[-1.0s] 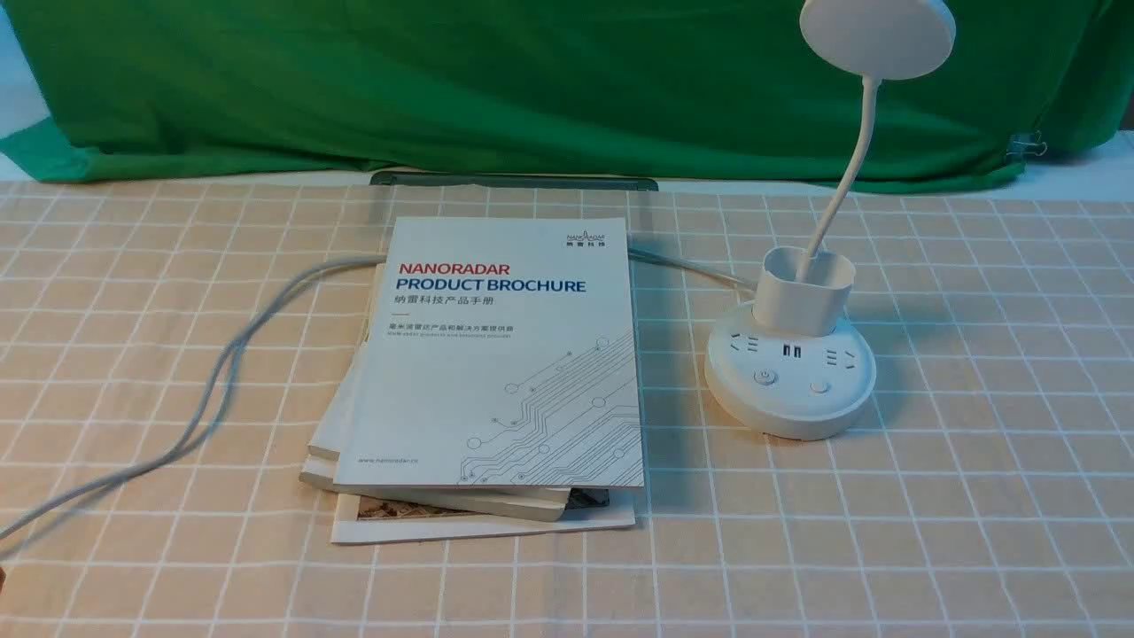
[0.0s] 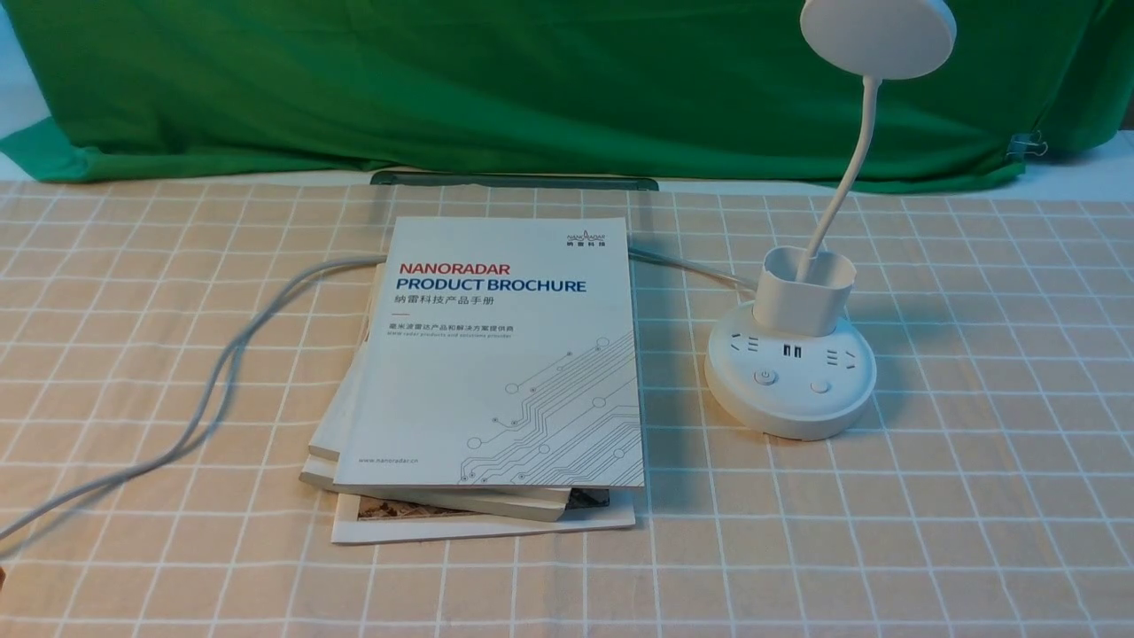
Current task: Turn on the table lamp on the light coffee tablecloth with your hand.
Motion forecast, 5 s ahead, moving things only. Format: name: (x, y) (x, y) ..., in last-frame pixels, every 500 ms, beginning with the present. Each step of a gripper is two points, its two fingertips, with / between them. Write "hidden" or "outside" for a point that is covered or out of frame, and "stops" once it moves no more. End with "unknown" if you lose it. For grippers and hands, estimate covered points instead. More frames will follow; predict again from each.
robot's right gripper: outside outside outside outside (1116, 246)/(1121, 244) (930, 334)/(933, 333) (864, 346)/(867, 345) (821, 377)/(824, 375) stops

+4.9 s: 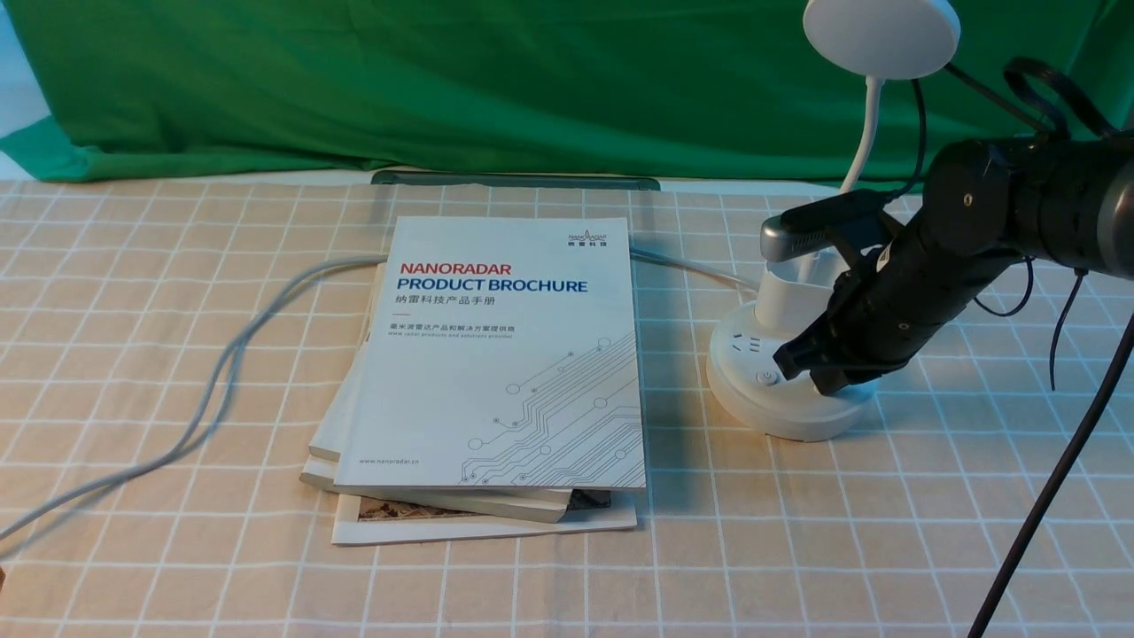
robot's right gripper: (820, 382)/(823, 381) (817, 394)/(820, 393) (834, 367)/(838, 365) (1003, 233)/(1010, 231) outside outside outside outside outside stops

